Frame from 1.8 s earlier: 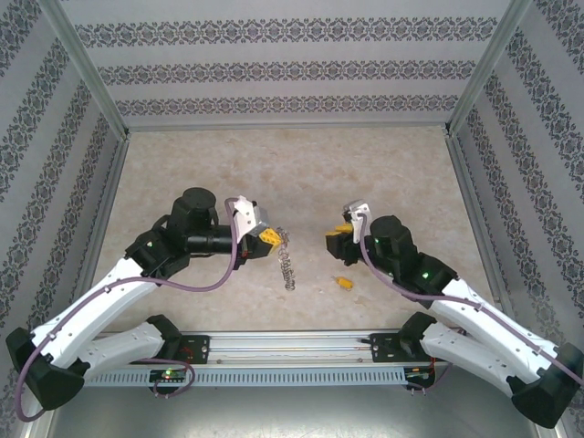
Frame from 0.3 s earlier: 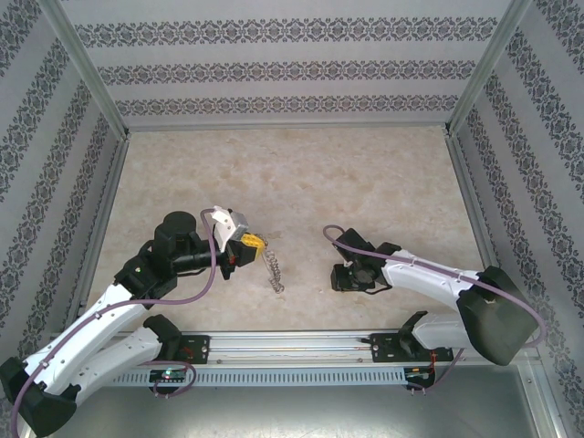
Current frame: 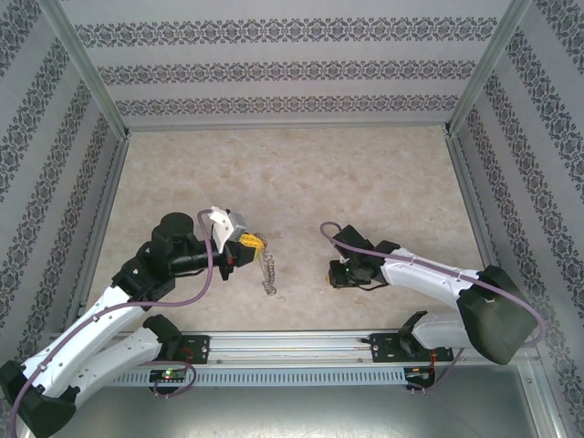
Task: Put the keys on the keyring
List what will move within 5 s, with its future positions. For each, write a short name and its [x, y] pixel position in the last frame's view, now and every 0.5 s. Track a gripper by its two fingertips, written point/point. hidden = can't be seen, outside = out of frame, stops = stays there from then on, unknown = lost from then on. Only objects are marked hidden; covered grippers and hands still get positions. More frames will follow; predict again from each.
robot's right gripper: [334, 280]/[338, 279] [332, 269]/[332, 269] [318, 260]/[321, 259] [319, 259]/[327, 256] [311, 264]/[321, 259] [311, 267]/[322, 261] [311, 271]/[321, 265] [314, 273]/[320, 269] stops

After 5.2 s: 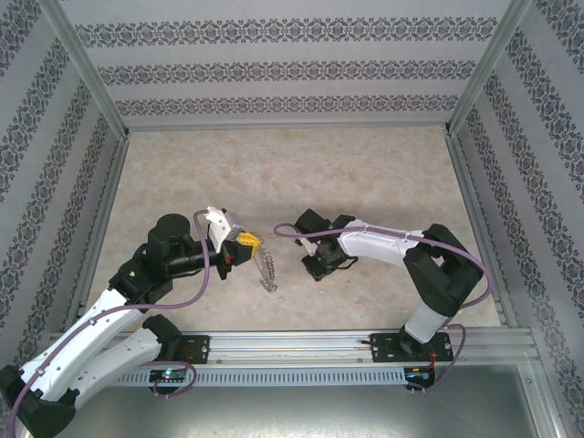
key with yellow tag: hidden hidden hidden hidden hidden [313, 266] [313, 266] [313, 266] [307, 264] [298, 252] [288, 250]
robot's left gripper: [259, 243]/[259, 243] [259, 242]/[259, 242] [258, 242]/[258, 242] [259, 242]/[259, 242] [258, 241]/[258, 241] [258, 241]/[258, 241] [258, 241]/[258, 241] [258, 241]/[258, 241] [258, 241]/[258, 241] [259, 246]/[259, 247] [259, 258]/[259, 259]
robot's right gripper: [316, 273]/[318, 272] [315, 267]/[315, 267] [313, 268]/[313, 268] [310, 266]/[311, 265] [309, 267]/[312, 265] [306, 265]/[310, 263] [305, 262]/[310, 259] [307, 261]/[310, 259] [307, 260]/[307, 260] [300, 245]/[300, 245] [292, 239]/[292, 239]

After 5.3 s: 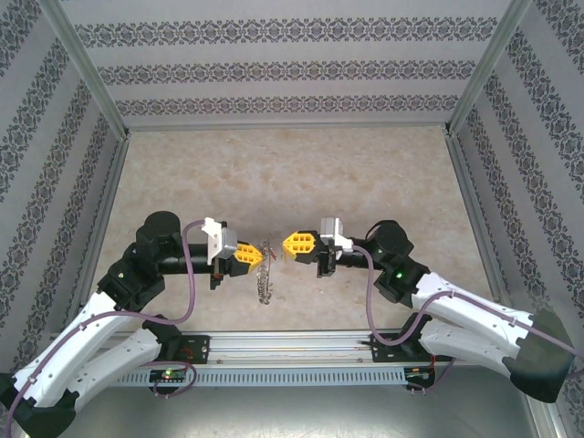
key with yellow tag: [282, 253] [275, 252] [274, 261] stops
robot's right gripper: [284, 245]/[284, 245] [275, 246]/[275, 246] [272, 254]/[272, 254] stops

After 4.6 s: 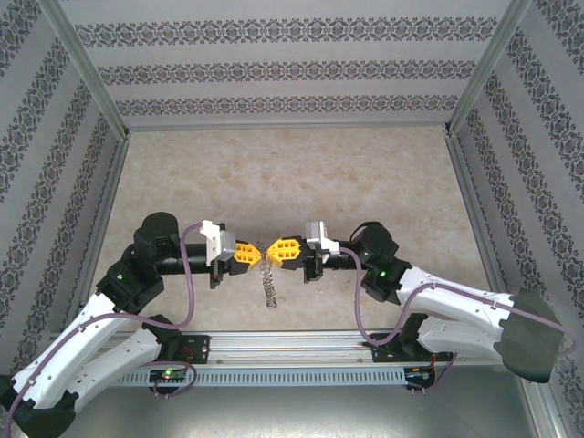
robot's right gripper: [268, 253]/[268, 253] [268, 254]/[268, 254] [267, 255]/[267, 255] [266, 256]/[266, 256] [266, 259]/[266, 259] [268, 260]/[268, 260] [269, 259]/[269, 258] [272, 267]/[273, 260] [281, 262]/[282, 255] [272, 258]/[272, 251] [267, 260]/[267, 253]

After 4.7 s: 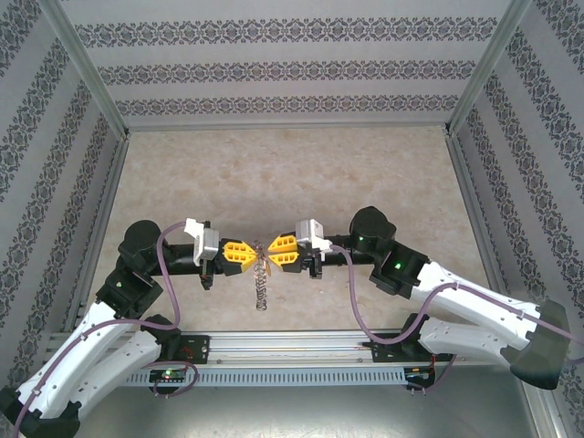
metal keyring with small rings: [260, 275] [259, 274] [259, 273] [263, 267] [273, 257] [275, 264] stops
key with yellow tag: [266, 266] [267, 267] [267, 268] [272, 264] [282, 257] [286, 259] [287, 261] [285, 262] [284, 261] [285, 264] [286, 266]
robot's left gripper: [257, 257]/[257, 257] [259, 255]/[259, 255] [259, 255]/[259, 255] [254, 232]/[257, 247] [253, 230]/[258, 247] [268, 234]/[271, 251] [272, 238]/[274, 250] [276, 246]/[276, 247] [274, 250]/[274, 250] [277, 252]/[277, 253] [279, 254]/[279, 255]
robot's right gripper: [269, 258]/[269, 251] [266, 259]/[266, 252] [262, 257]/[262, 253] [267, 249]/[267, 249] [277, 243]/[277, 243] [282, 246]/[282, 246] [281, 248]/[281, 248] [280, 249]/[280, 249] [278, 250]/[278, 250] [280, 254]/[281, 251] [281, 255]/[282, 251]

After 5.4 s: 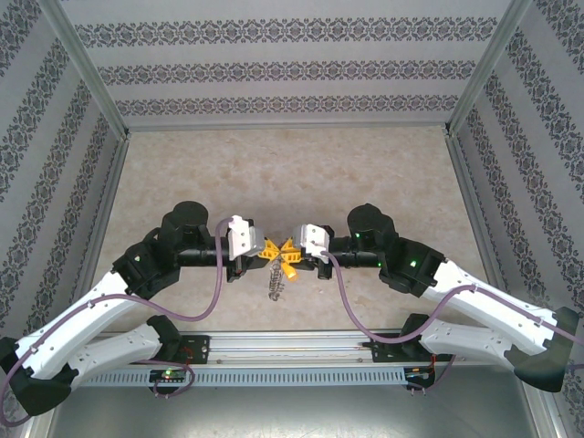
robot's left gripper: [279, 253]/[279, 254] [278, 254]/[278, 254] [272, 241]/[274, 251] [276, 245]/[277, 249] [278, 250]/[278, 250] [280, 253]/[280, 253] [281, 254]/[281, 255] [277, 243]/[279, 253] [280, 249]/[280, 250] [278, 253]/[278, 253] [279, 256]/[279, 256]

